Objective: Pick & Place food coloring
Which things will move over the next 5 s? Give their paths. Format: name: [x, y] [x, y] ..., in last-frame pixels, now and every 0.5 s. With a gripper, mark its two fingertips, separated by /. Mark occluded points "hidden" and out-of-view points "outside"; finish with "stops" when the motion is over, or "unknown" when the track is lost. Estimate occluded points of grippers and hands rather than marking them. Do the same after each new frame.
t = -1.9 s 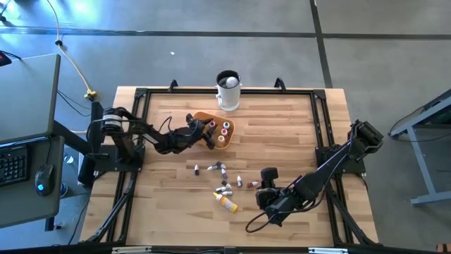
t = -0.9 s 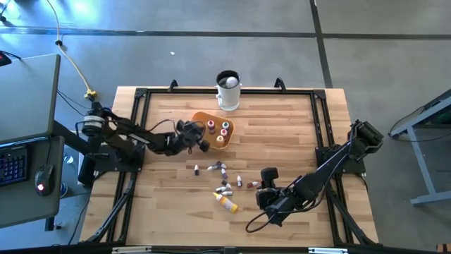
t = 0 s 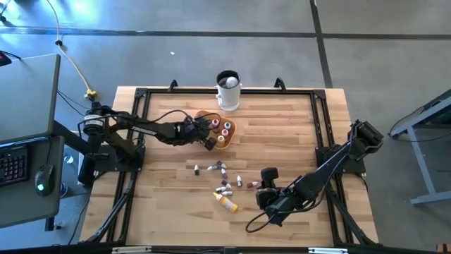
robot's left gripper: [210, 129]/[210, 129] [210, 126]/[210, 126] [214, 129]/[214, 129] [217, 128]/[217, 128] [215, 128]/[215, 128] [215, 127]/[215, 127] [218, 130]/[218, 130] [222, 130]/[222, 130] [219, 130]/[219, 130] [213, 136]/[213, 136] [199, 158]/[199, 158]
robot's right gripper: [259, 199]/[258, 189] [259, 199]/[257, 190] [259, 199]/[257, 190] [259, 199]/[257, 189] [259, 198]/[257, 189] [258, 195]/[257, 185] [258, 197]/[257, 187] [258, 197]/[257, 187] [259, 197]/[258, 188] [251, 201]/[250, 191] [224, 199]/[225, 190]

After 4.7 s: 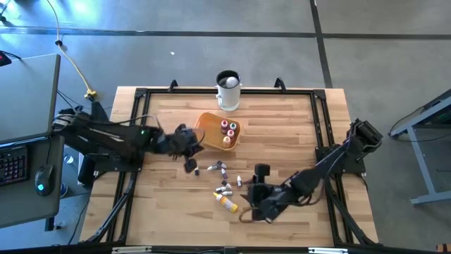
large yellow food coloring bottle: [226, 202] [226, 202] [226, 202] [228, 202] [235, 199] [238, 197] stops
robot's left gripper: [204, 148]/[204, 148] [195, 159]/[195, 159] [193, 157]/[193, 157] [193, 156]/[193, 156] [193, 156]/[193, 156] [193, 156]/[193, 156] [193, 156]/[193, 156] [193, 156]/[193, 156] [192, 156]/[192, 156] [192, 158]/[192, 158] [191, 170]/[191, 170]
robot's right gripper: [241, 194]/[242, 184] [220, 199]/[221, 190] [218, 199]/[220, 191] [221, 199]/[222, 191] [224, 195]/[225, 190] [223, 195]/[224, 191] [226, 196]/[226, 192] [222, 191]/[222, 187] [222, 184]/[222, 180] stops

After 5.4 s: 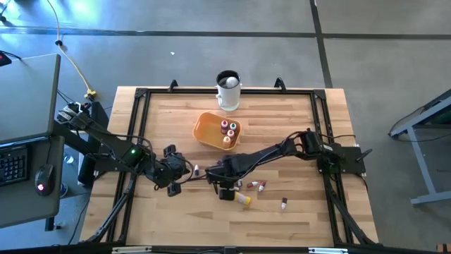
small dark food coloring bottle: [239, 181] [239, 181] hidden hidden hidden hidden hidden hidden hidden hidden [247, 177]
small white-capped food coloring bottle: [234, 188] [234, 188] hidden hidden hidden hidden hidden hidden hidden hidden [231, 179]
robot's right gripper: [224, 184]/[225, 180] [226, 185]/[227, 178] [230, 191]/[232, 182] [229, 197]/[232, 188] [230, 197]/[232, 189] [230, 197]/[232, 188] [232, 197]/[234, 191] [234, 195]/[235, 189] [234, 194]/[235, 188] [215, 179]/[216, 173] [207, 165]/[208, 159]

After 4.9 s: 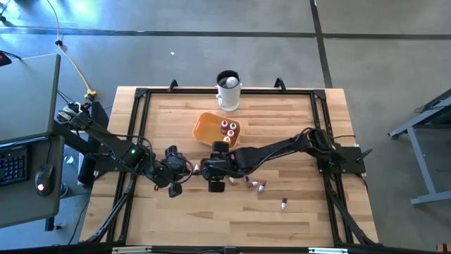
robot's left gripper: [192, 172]/[192, 172] [192, 172]/[192, 172] [192, 172]/[192, 172] [192, 172]/[192, 172] [192, 172]/[192, 172] [192, 172]/[192, 172] [192, 171]/[192, 171] [193, 170]/[193, 170] [193, 170]/[193, 170] [193, 171]/[193, 171] [204, 177]/[204, 177]
robot's right gripper: [208, 169]/[209, 162] [204, 142]/[205, 136] [210, 130]/[212, 125] [214, 134]/[216, 130] [216, 136]/[218, 131] [220, 136]/[222, 131] [222, 138]/[223, 131] [222, 135]/[224, 127] [219, 135]/[220, 127] [229, 169]/[229, 160] [267, 189]/[267, 180]

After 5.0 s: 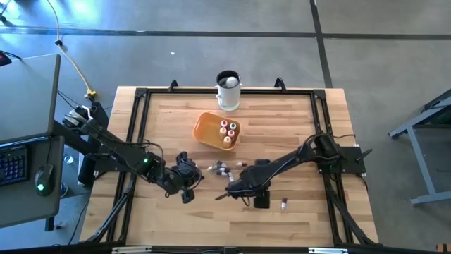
small red food coloring bottle: hidden hidden [262, 186] [262, 186] [261, 185] [261, 186] [262, 187] [258, 186] [235, 169] [218, 134] [211, 129]
robot's left gripper: [204, 177]/[204, 177] [207, 171]/[207, 171] [197, 161]/[200, 165] [196, 167]/[200, 169] [195, 170]/[199, 173] [193, 169]/[197, 171] [193, 168]/[198, 170] [195, 165]/[199, 167] [195, 165]/[199, 168] [197, 167]/[201, 170] [192, 166]/[196, 170]
robot's right gripper: [267, 189]/[267, 180] [269, 188]/[268, 180] [261, 190]/[259, 181] [264, 189]/[261, 181] [263, 192]/[259, 184] [262, 191]/[259, 184] [261, 188]/[260, 185] [255, 189]/[254, 185] [228, 171]/[228, 168] [213, 128]/[214, 125] [211, 131]/[211, 128]

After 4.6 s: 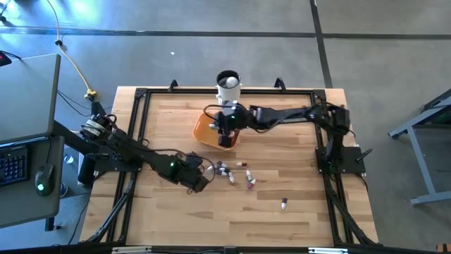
small red food coloring bottle: [214, 127] [211, 129] [207, 131] [204, 133] stops
robot's left gripper: [197, 168]/[201, 172] [191, 165]/[195, 169] [189, 164]/[193, 168] [189, 166]/[192, 170] [190, 166]/[193, 170] [192, 167]/[195, 171] [193, 168]/[196, 172] [192, 169]/[196, 172] [192, 168]/[196, 172] [192, 168]/[196, 172] [186, 162]/[189, 166]
robot's right gripper: [211, 129]/[212, 125] [210, 132]/[210, 127] [220, 142]/[218, 134] [241, 171]/[240, 163] [258, 187]/[256, 180] [258, 187]/[255, 180] [251, 188]/[250, 180] [247, 186]/[248, 179] [247, 188]/[247, 182] [246, 187]/[246, 184] [212, 158]/[212, 155]

